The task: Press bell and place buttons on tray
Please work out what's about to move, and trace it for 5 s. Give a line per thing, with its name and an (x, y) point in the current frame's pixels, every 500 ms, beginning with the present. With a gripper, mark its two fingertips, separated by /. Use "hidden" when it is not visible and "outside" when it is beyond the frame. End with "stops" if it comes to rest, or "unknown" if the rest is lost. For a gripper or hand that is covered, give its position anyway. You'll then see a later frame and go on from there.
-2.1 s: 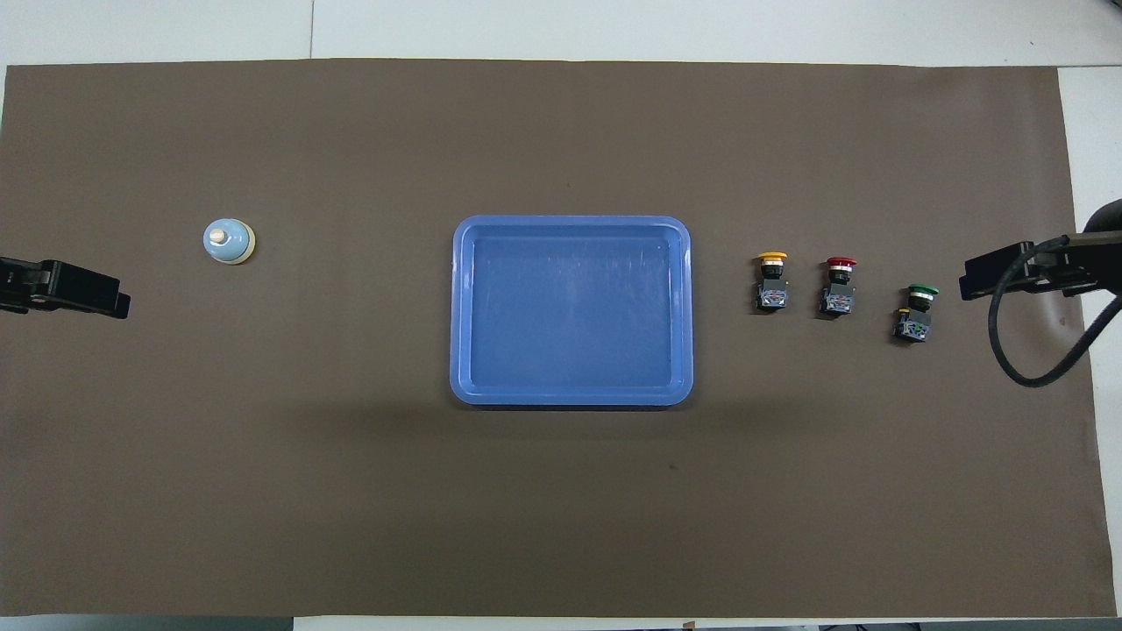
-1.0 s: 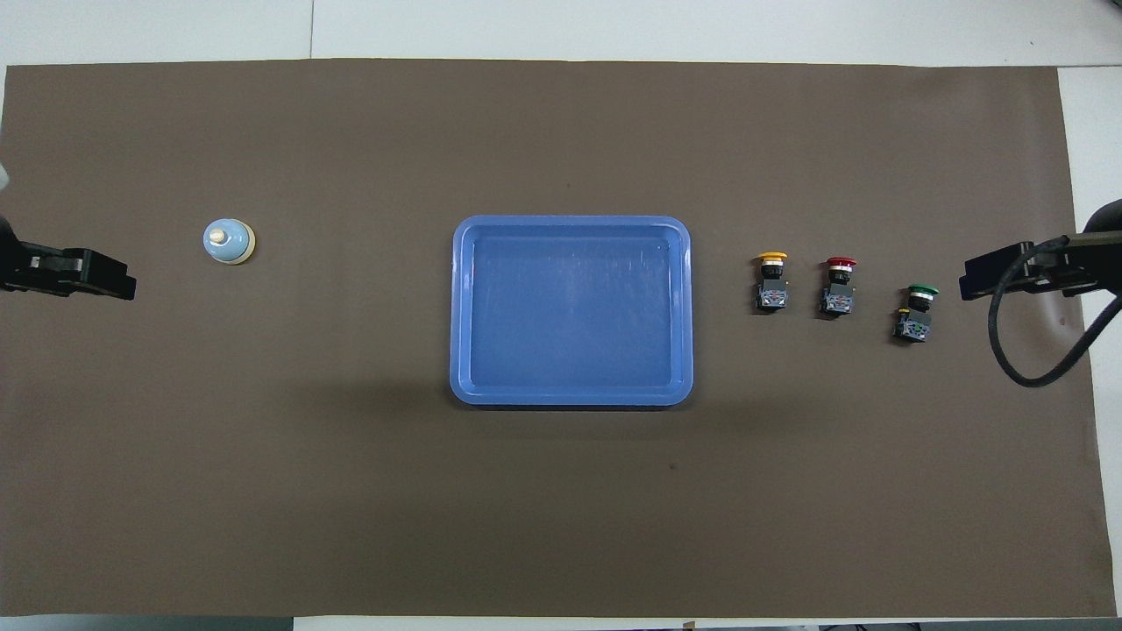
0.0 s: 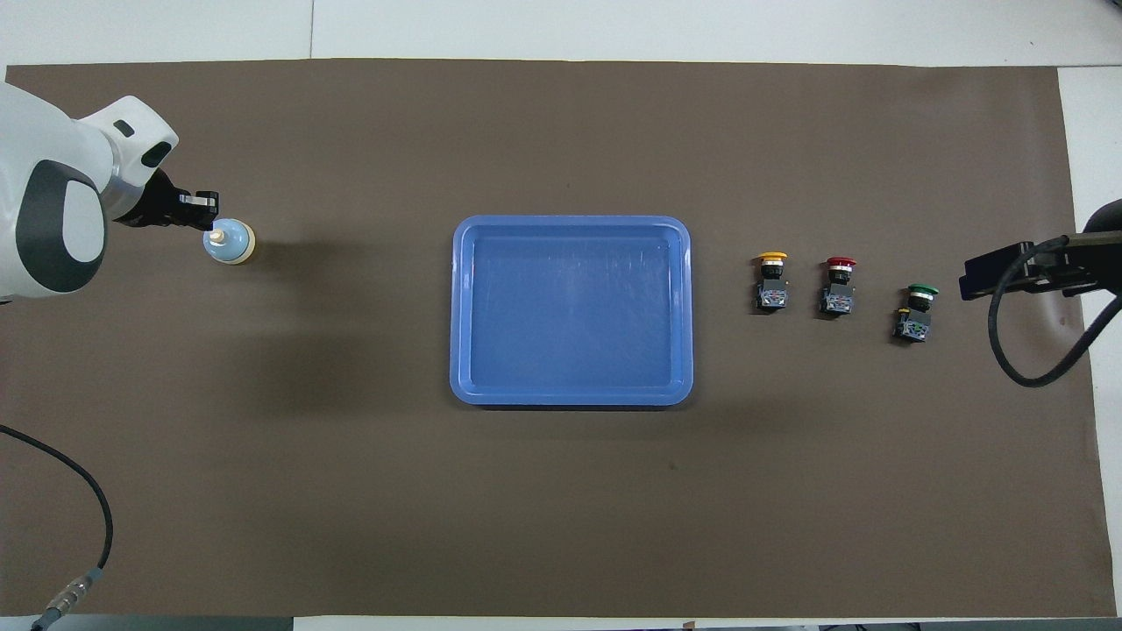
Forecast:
robot's left gripper: (204, 218)/(203, 218) (212, 220)/(212, 220) (216, 220)/(216, 220) (110, 231)/(106, 232) (41, 303)/outside (59, 309)/outside (62, 307)/outside (86, 292)/outside (72, 301)/outside (74, 312)/outside (79, 317)/outside
robot's right gripper: (1065, 283)/(969, 287) (1065, 283)/(969, 287) (1066, 284)/(969, 287) (1068, 284)/(971, 287) (1066, 286)/(969, 290) (949, 290)/(864, 296) (853, 281)/(784, 283) (811, 282)/(749, 283) (795, 282)/(736, 283) (776, 284)/(750, 282) (779, 276)/(752, 275)

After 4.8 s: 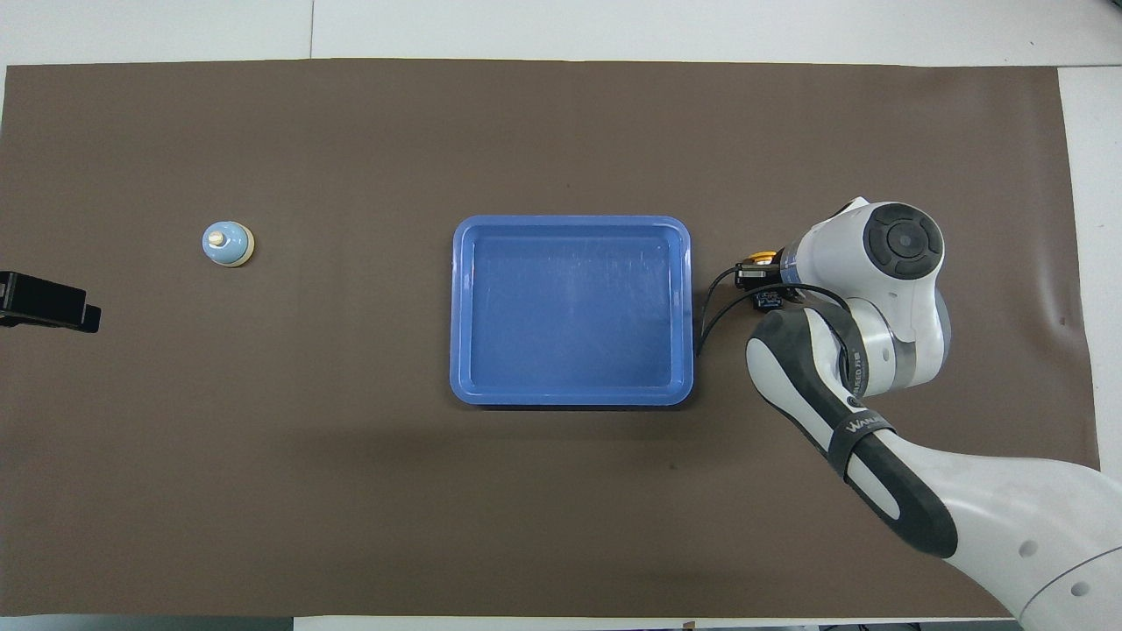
yellow push button: (768, 282) (773, 265) (643, 266) (636, 289) stops
robot's left gripper: (80, 316)/outside (80, 319)/outside (61, 323)/outside (48, 327)/outside stops
robot's right gripper: (776, 284)/(750, 282) (771, 245)/(742, 242) (652, 272)/(622, 268) (646, 291)/(620, 287) (651, 301)/(618, 296) (687, 286)/(626, 273) (828, 255)/(762, 235) (877, 281)/(816, 261) (868, 301)/(809, 282) (870, 301)/(815, 282) (853, 297)/(827, 289)

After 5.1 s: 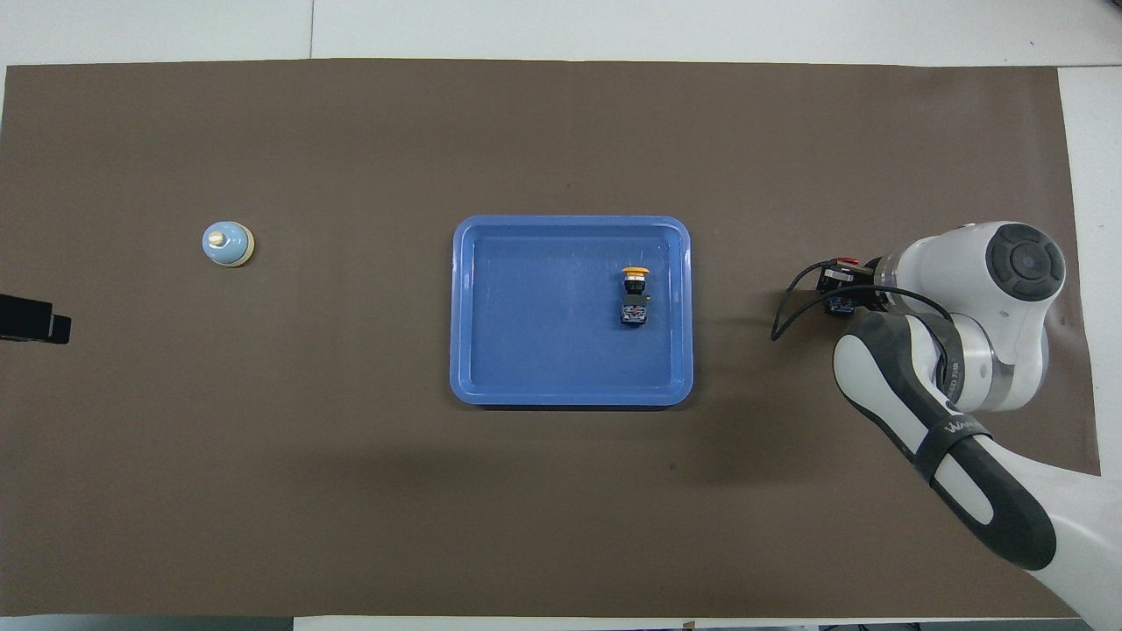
red push button: (841, 287) (807, 261) (689, 264) (614, 286) hidden hidden (589, 308) stops
robot's right gripper: (852, 297)/(826, 289) (820, 270)/(791, 264) (702, 276)/(673, 270) (619, 303)/(591, 299) (602, 317)/(576, 314) (620, 317)/(566, 304) (744, 269)/(678, 243) (911, 261)/(842, 243) (950, 295)/(886, 280) (956, 313)/(894, 298) (948, 320)/(888, 304)

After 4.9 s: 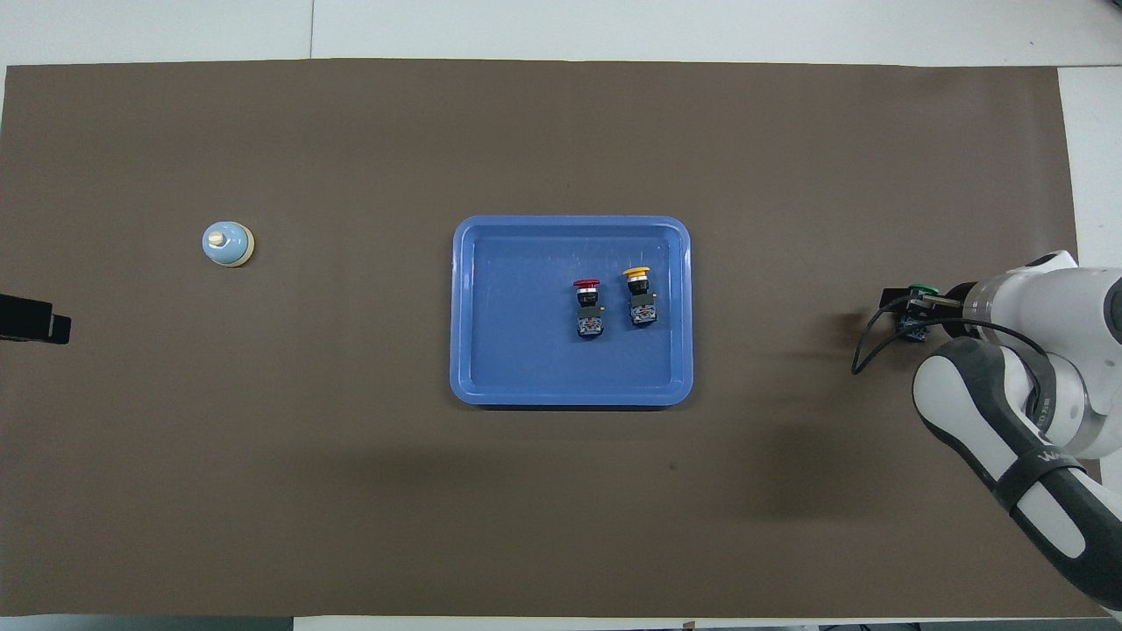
green push button: (915, 314) (915, 314) (919, 314) (913, 305) (780, 275) (641, 281) hidden hidden hidden hidden hidden
robot's right gripper: (948, 318)/(888, 303) (947, 320)/(892, 306) (928, 316)/(903, 309) (903, 290)/(876, 284) (781, 271)/(753, 263) (654, 288)/(626, 280) (556, 316)/(530, 310) (546, 326)/(520, 321) (545, 333)/(519, 330) (553, 335)/(512, 330) (562, 327)/(500, 317)

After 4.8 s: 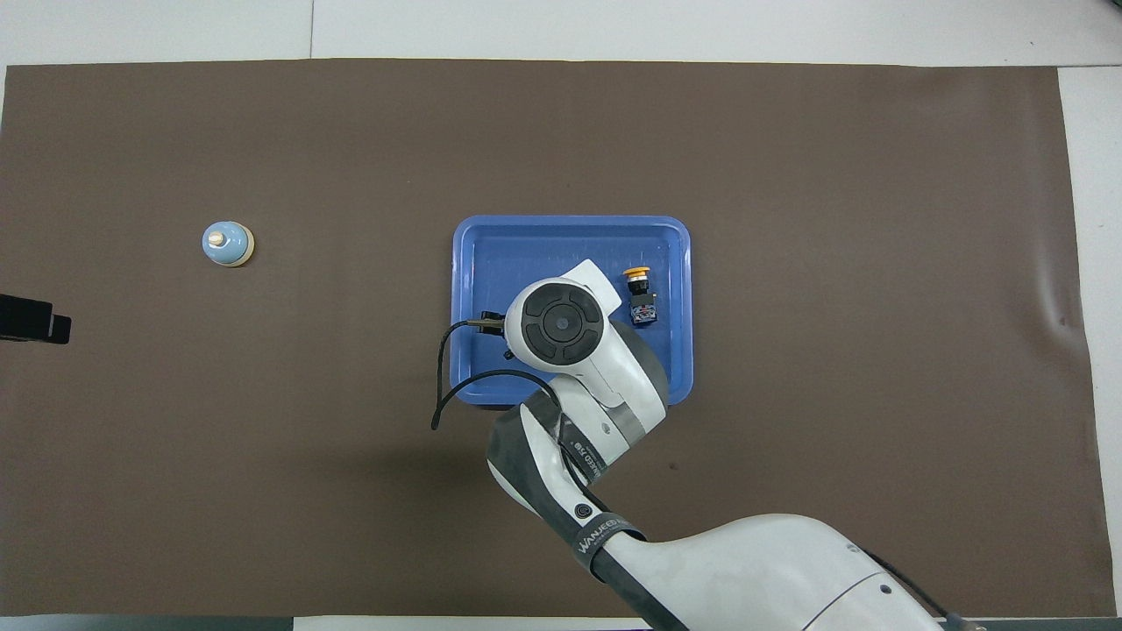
robot's left gripper: (49, 327)/outside (49, 327)/outside (49, 327)/outside (49, 327)/outside (48, 327)/outside (60, 320)/outside (154, 225)/(154, 225) (185, 203)/(184, 203) (193, 224)/(193, 224) (202, 224)/(201, 224) (211, 223)/(210, 223)
robot's right gripper: (562, 334)/(501, 326) (574, 307)/(508, 294) (733, 241)/(657, 221) (899, 228)/(816, 225) (1018, 282)/(924, 285) (1086, 293)/(985, 295) stops

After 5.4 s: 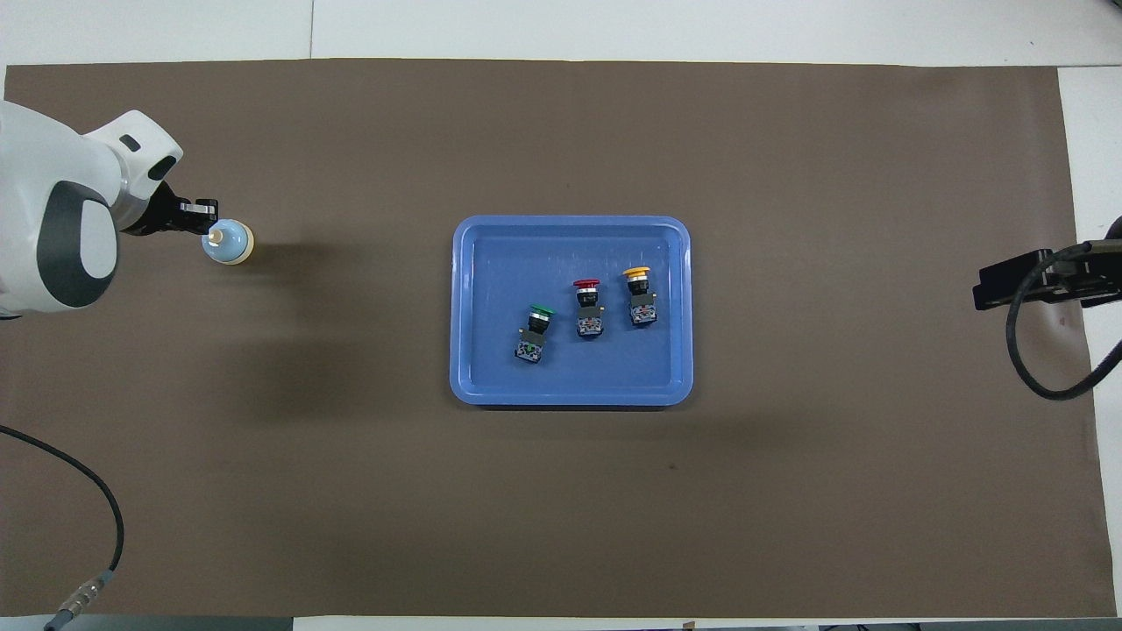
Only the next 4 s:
robot's left gripper: (202, 222)/(201, 222) (82, 237)/(77, 237) (23, 298)/outside (54, 301)/outside (69, 300)/outside (89, 309)/outside (106, 306)/(15, 308) (105, 305)/(13, 307) (97, 292)/(4, 294)

